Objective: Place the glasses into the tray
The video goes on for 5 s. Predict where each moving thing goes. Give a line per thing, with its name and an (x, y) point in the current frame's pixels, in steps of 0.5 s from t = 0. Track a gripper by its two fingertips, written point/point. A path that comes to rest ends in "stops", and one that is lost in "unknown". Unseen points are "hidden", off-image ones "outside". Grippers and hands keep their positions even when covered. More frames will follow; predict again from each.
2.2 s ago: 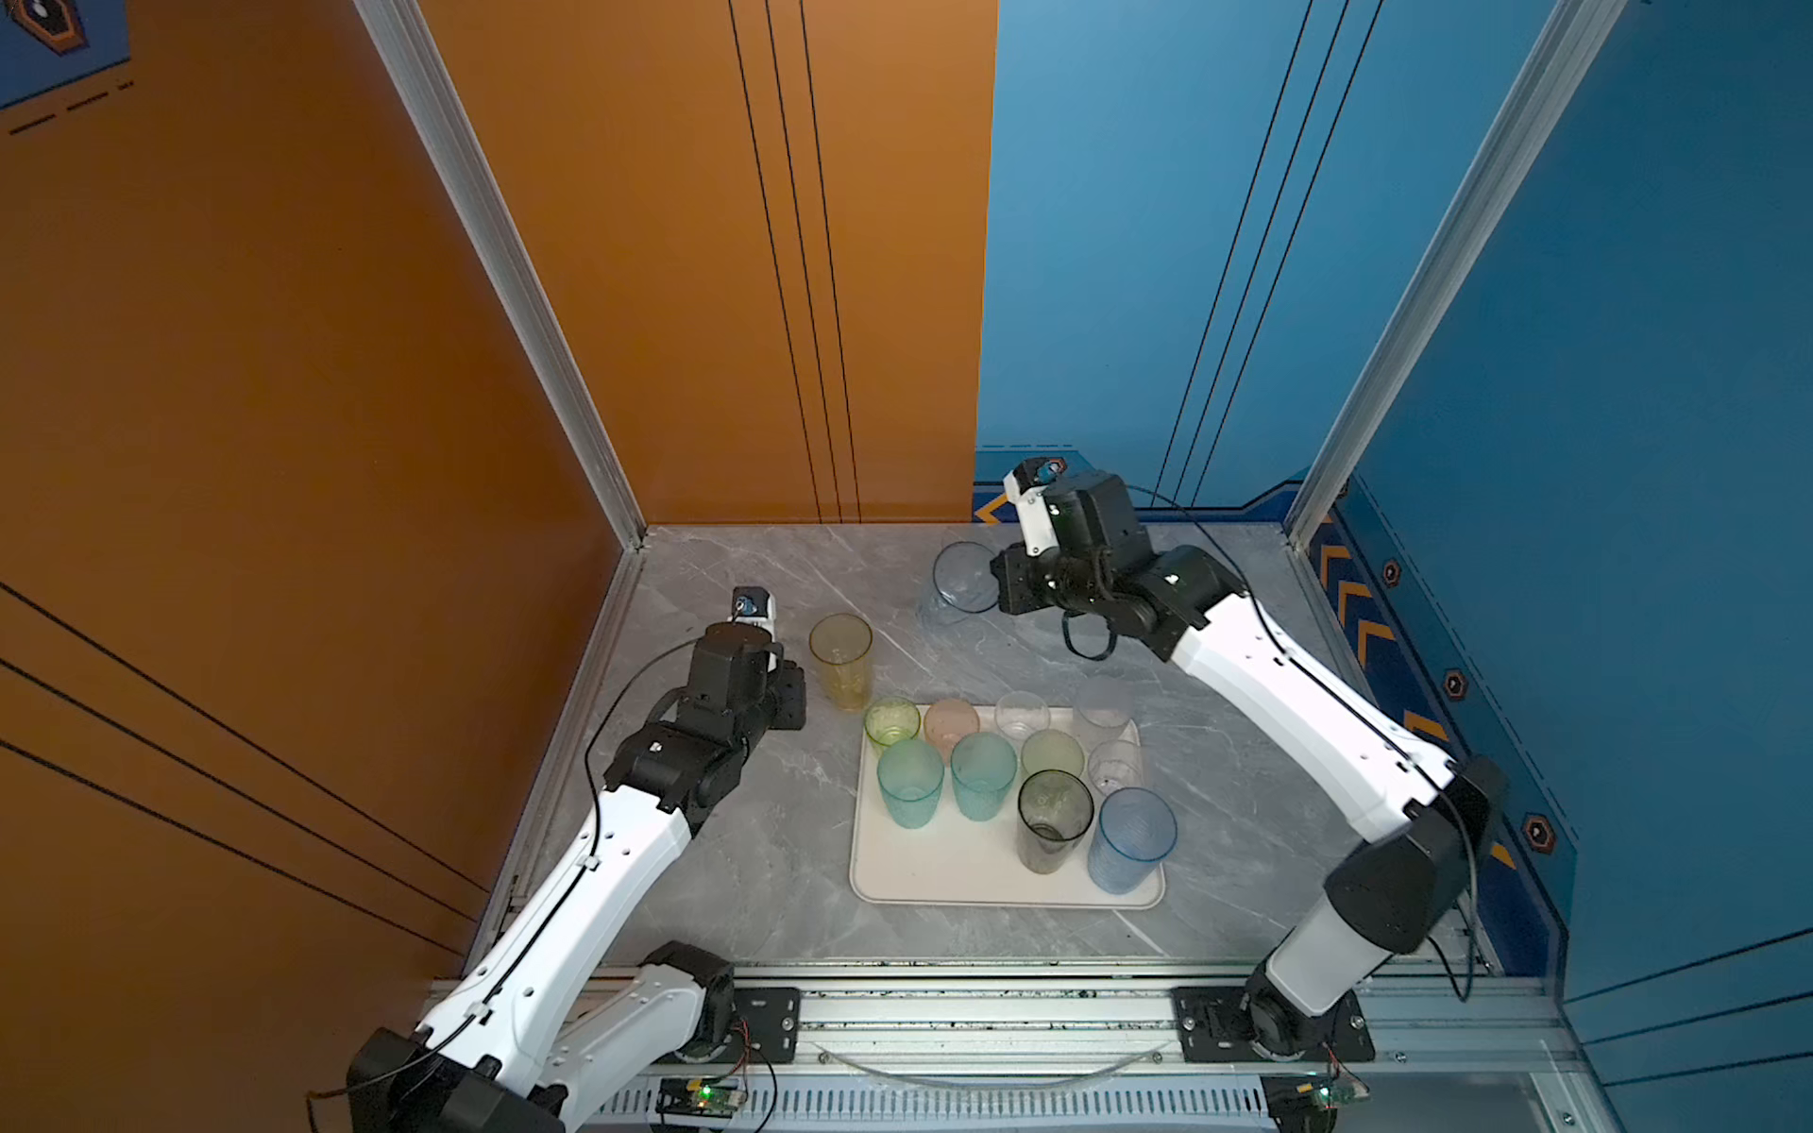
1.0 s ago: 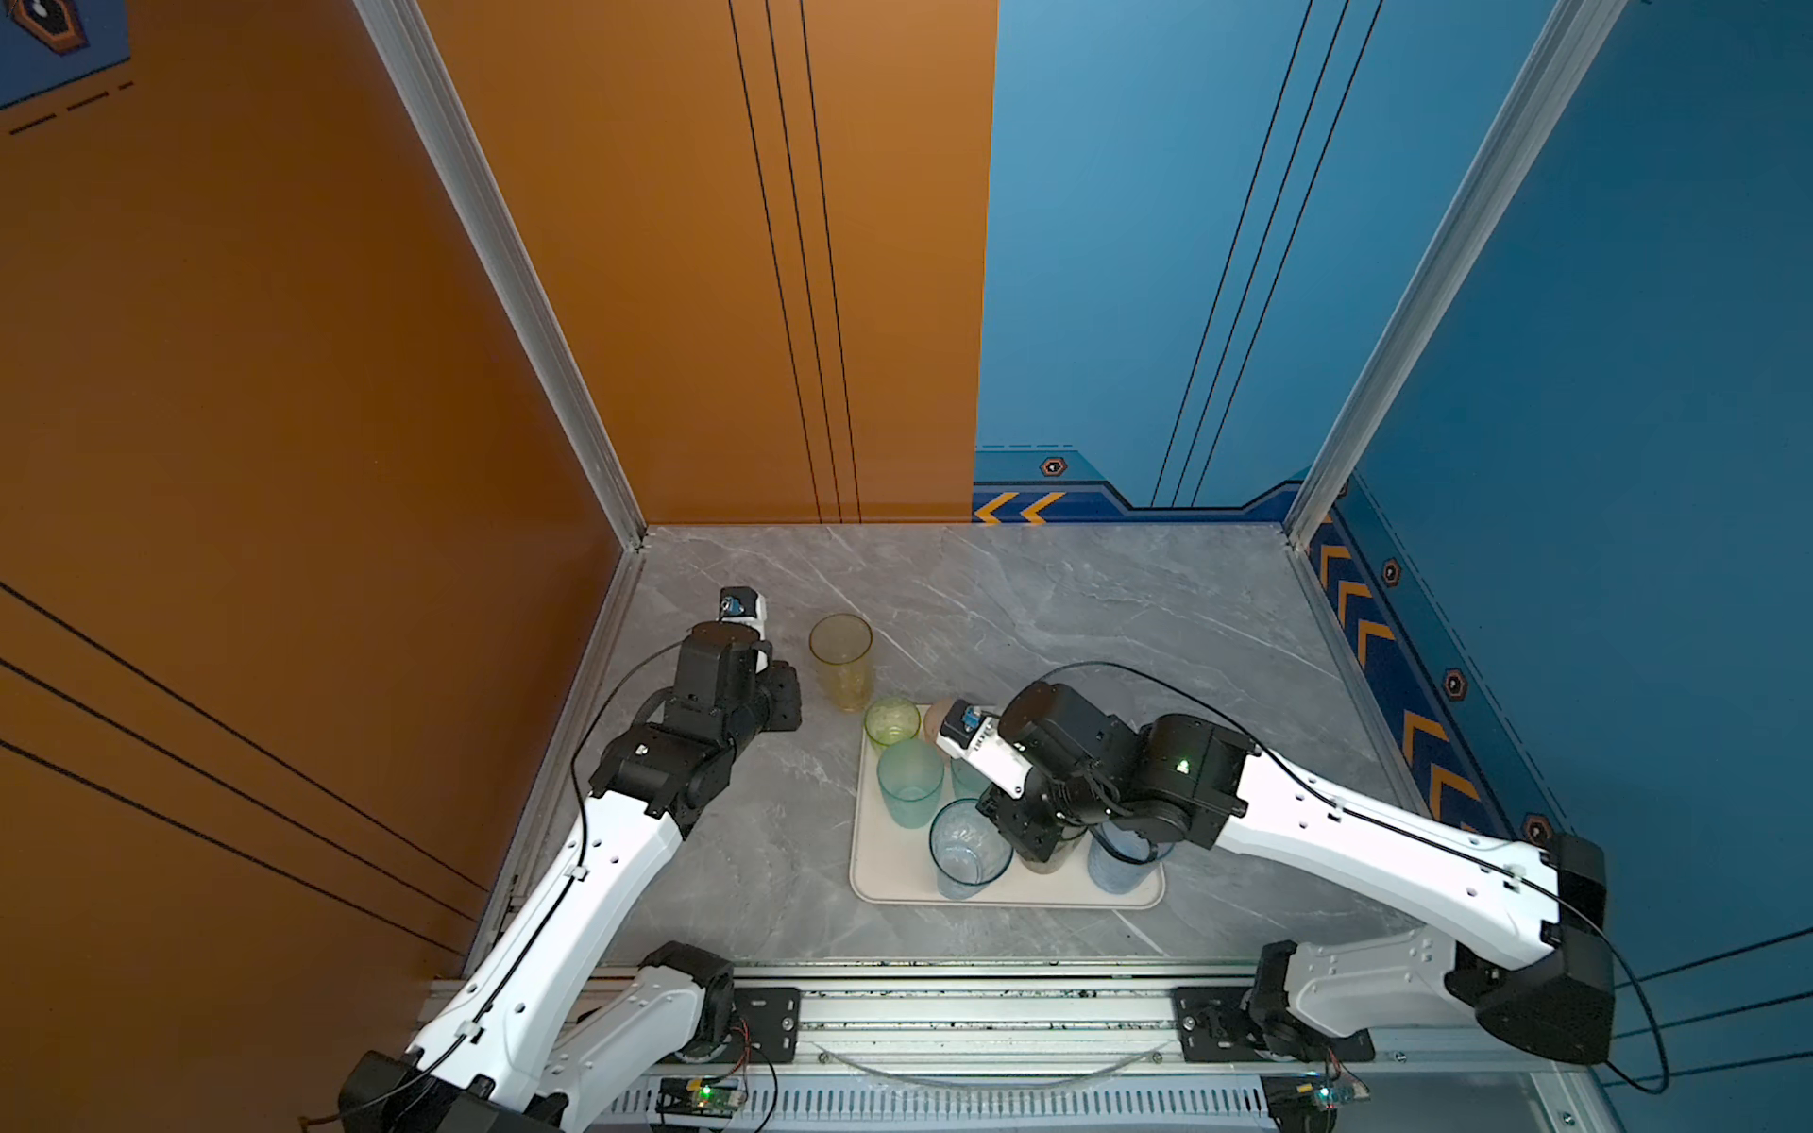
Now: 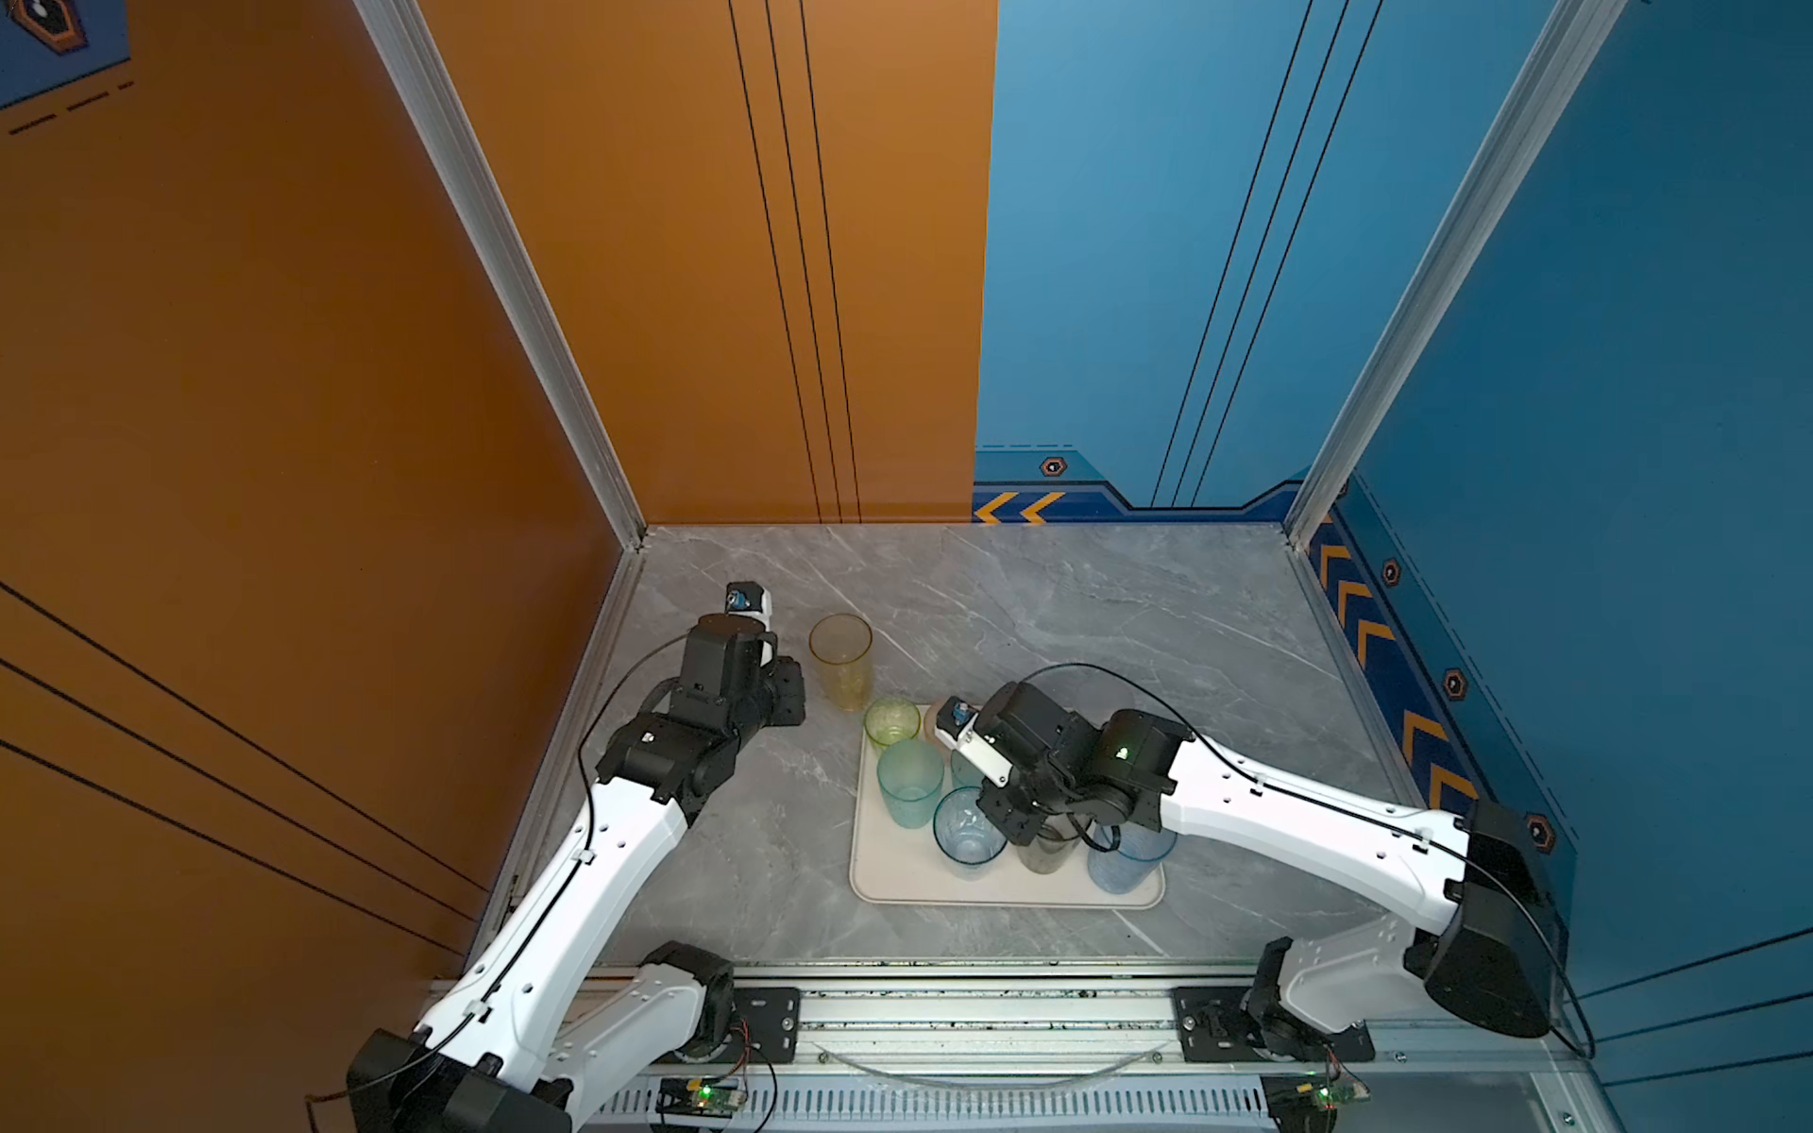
robot's left gripper: (775, 668)/(789, 668) (776, 669)/(790, 669) (777, 670)/(792, 670) (778, 670)/(793, 670) (778, 670)/(793, 670) (778, 670)/(793, 670) (777, 668)/(793, 667) (779, 674)/(794, 674) (779, 678)/(794, 678) (770, 638)/(789, 637) (794, 629)/(810, 628)
robot's right gripper: (987, 794)/(988, 792) (991, 789)/(991, 788) (992, 787)/(993, 786) (994, 785)/(994, 784) (992, 785)/(993, 784) (991, 788)/(994, 783) (989, 793)/(999, 781) (985, 791)/(1000, 771) (1004, 763)/(1024, 739) (1064, 694)/(1092, 681) (1064, 684)/(1092, 673)

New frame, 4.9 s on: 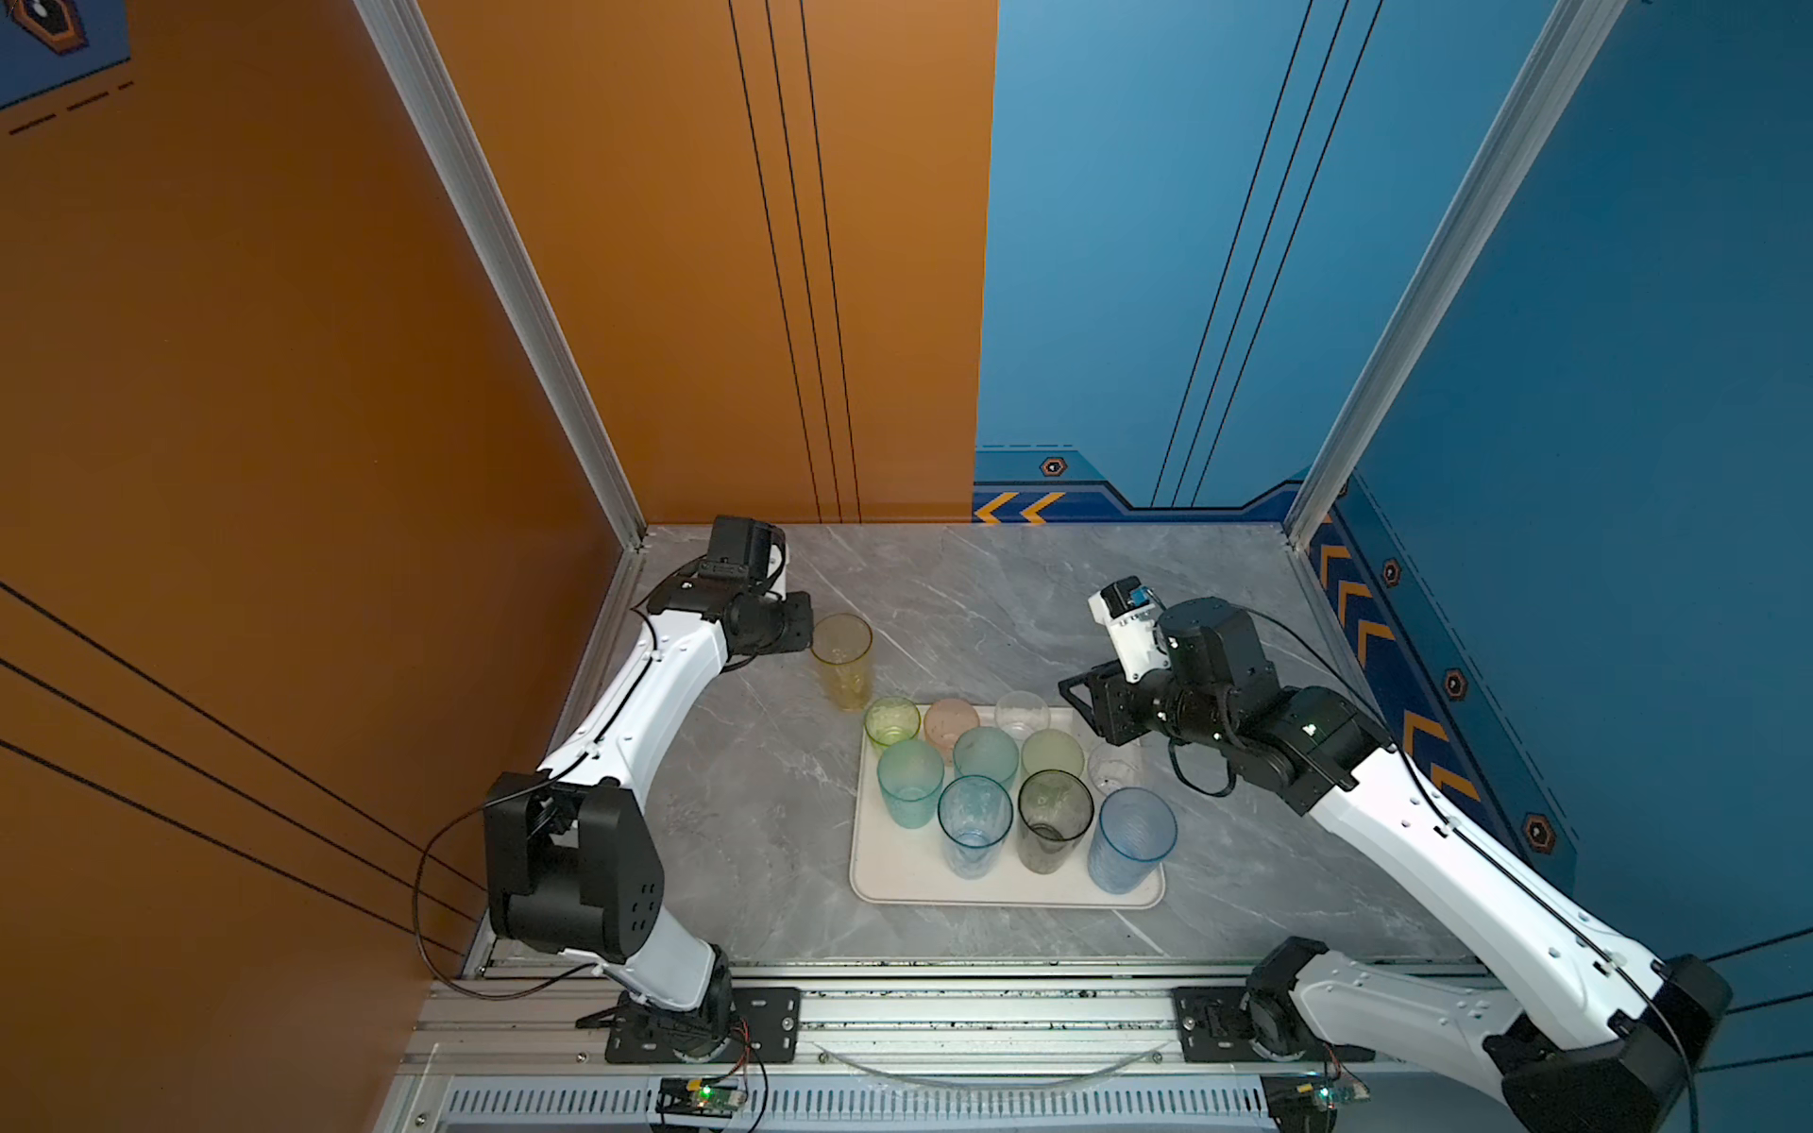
yellow glass: (841, 660) (841, 660) (847, 657) (847, 655) (818, 641) (826, 710) (848, 783) (866, 827) (873, 828) stops
robot's left gripper: (791, 631)/(808, 629) (803, 633)/(817, 632) (820, 633)/(827, 633) (821, 632)/(823, 633) (782, 627)/(785, 627) (792, 692)/(795, 693) (812, 779)/(814, 780) (833, 806)/(835, 807) stops

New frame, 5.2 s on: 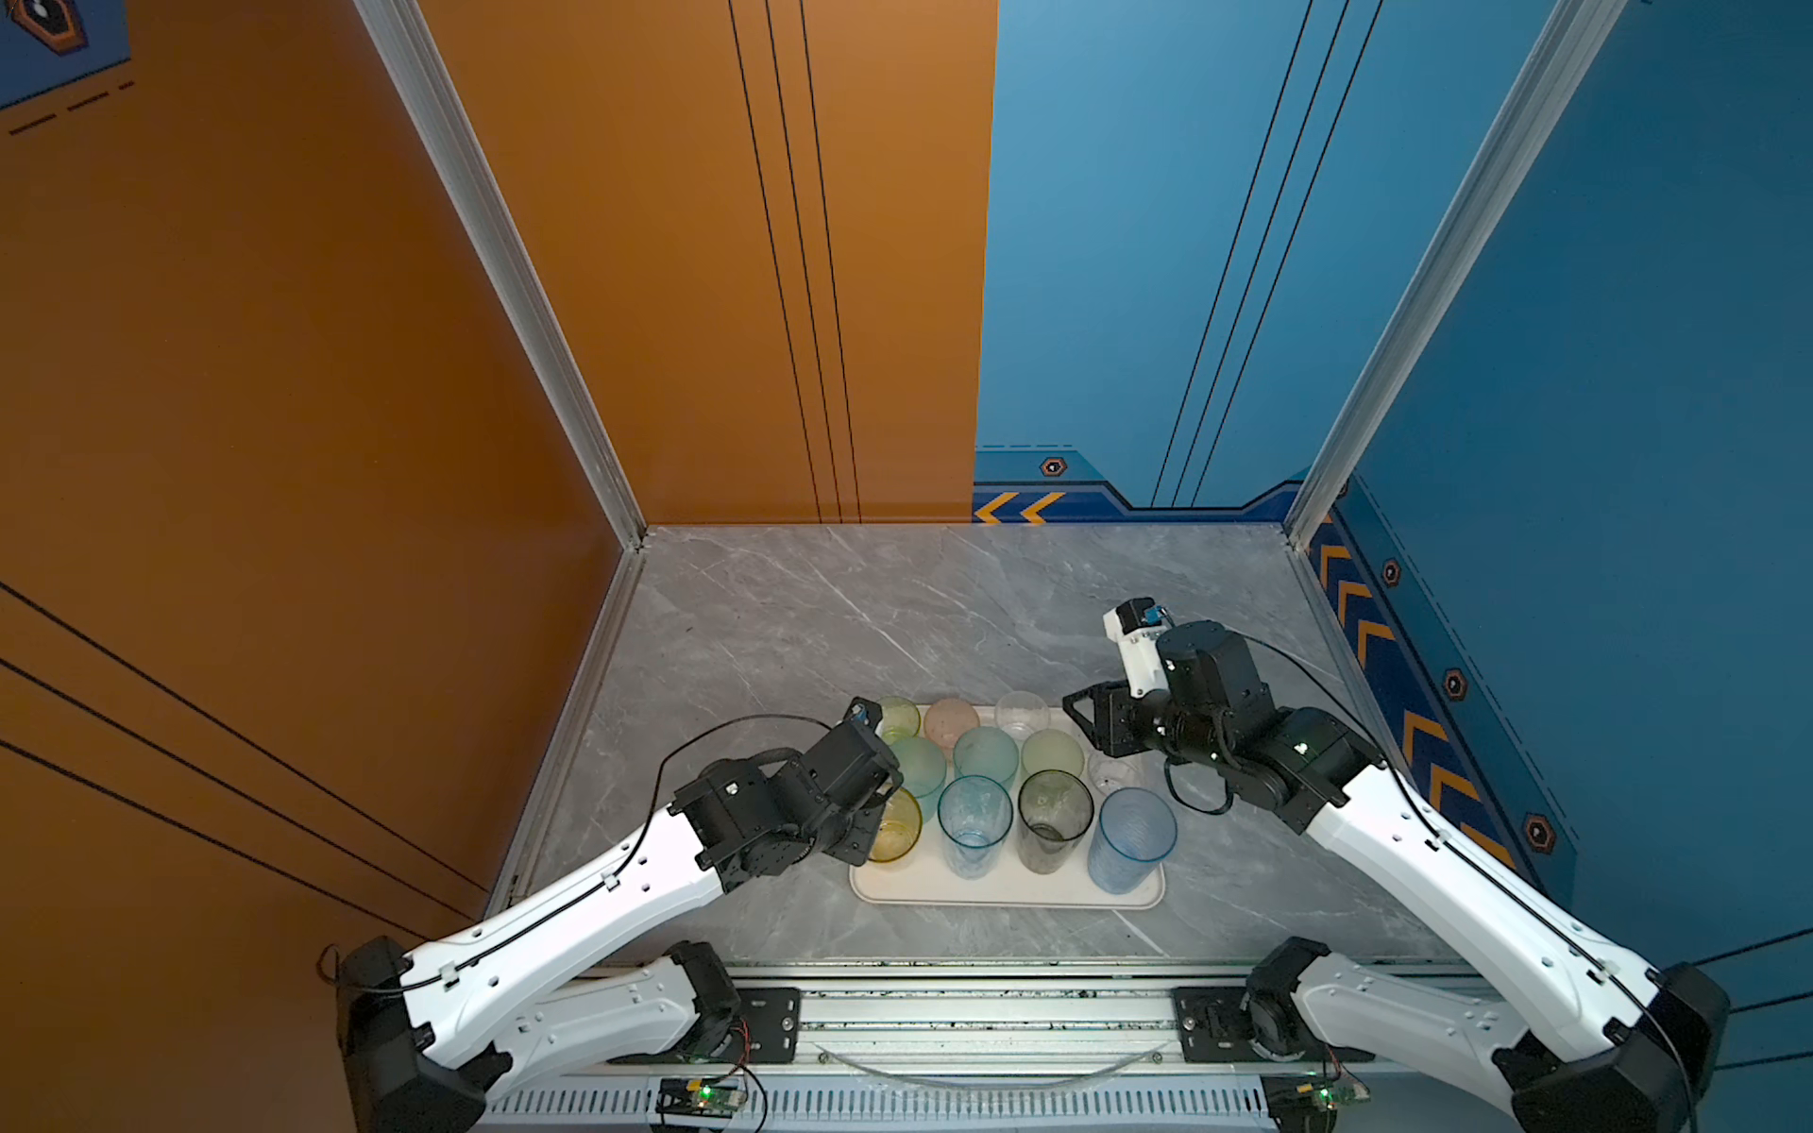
robot's left gripper: (853, 806)/(855, 807) (861, 808)/(863, 809) (867, 804)/(869, 805) (862, 806)/(866, 808) (861, 806)/(867, 809) (849, 800)/(868, 809) (836, 796)/(857, 804) (800, 762)/(824, 768) (772, 705)/(802, 709) (738, 664)/(774, 664) (689, 683)/(750, 672)
robot's right gripper: (1067, 703)/(1096, 698) (1066, 704)/(1095, 699) (1065, 705)/(1094, 700) (1063, 706)/(1092, 702) (1063, 706)/(1092, 702) (1063, 706)/(1092, 702) (1063, 706)/(1092, 702) (1067, 704)/(1098, 700) (1078, 690)/(1110, 688) (1099, 671)/(1131, 673) (1118, 661)/(1150, 664)

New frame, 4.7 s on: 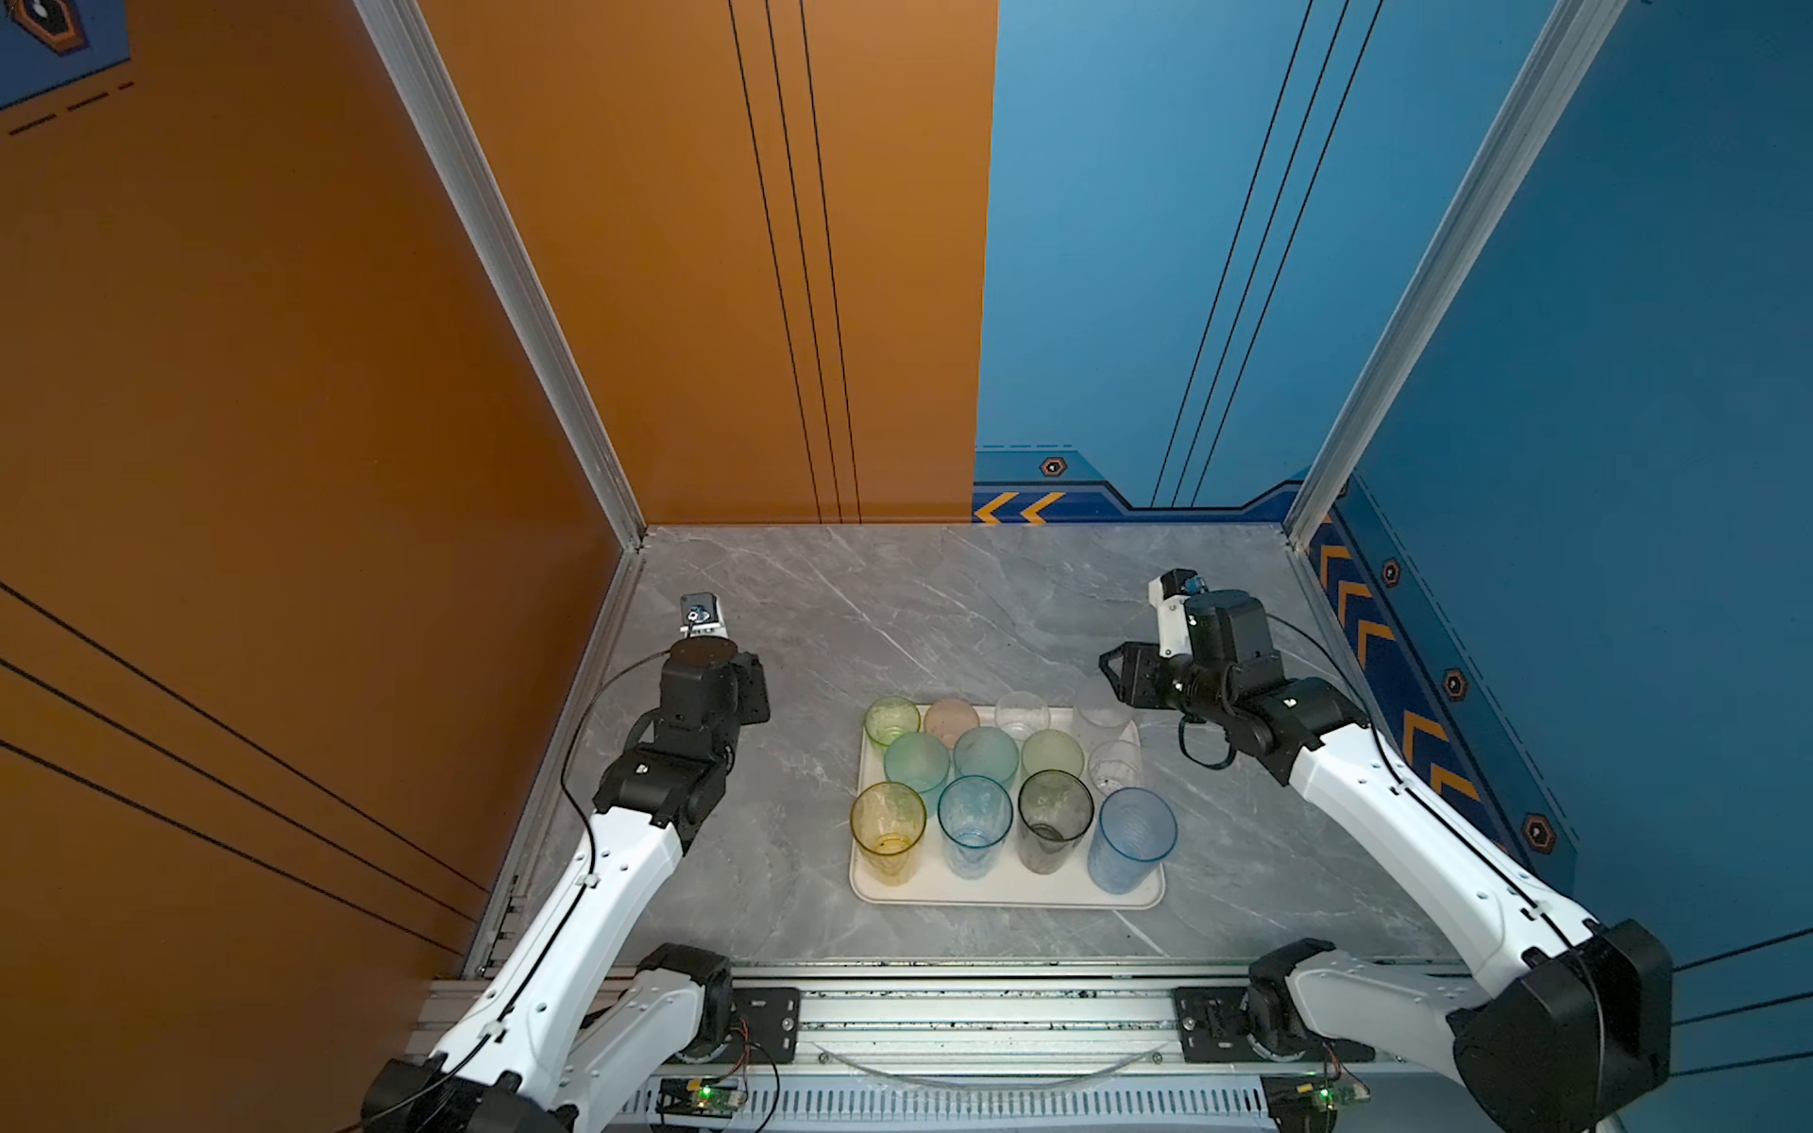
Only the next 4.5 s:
robot's left gripper: (708, 663)/(747, 658) (694, 699)/(760, 690) (725, 690)/(791, 692) stops
robot's right gripper: (1105, 661)/(1136, 664) (1124, 669)/(1156, 674) (1164, 675)/(1204, 684) (1226, 676)/(1270, 689) (1221, 673)/(1264, 685) (1191, 674)/(1262, 689) stops

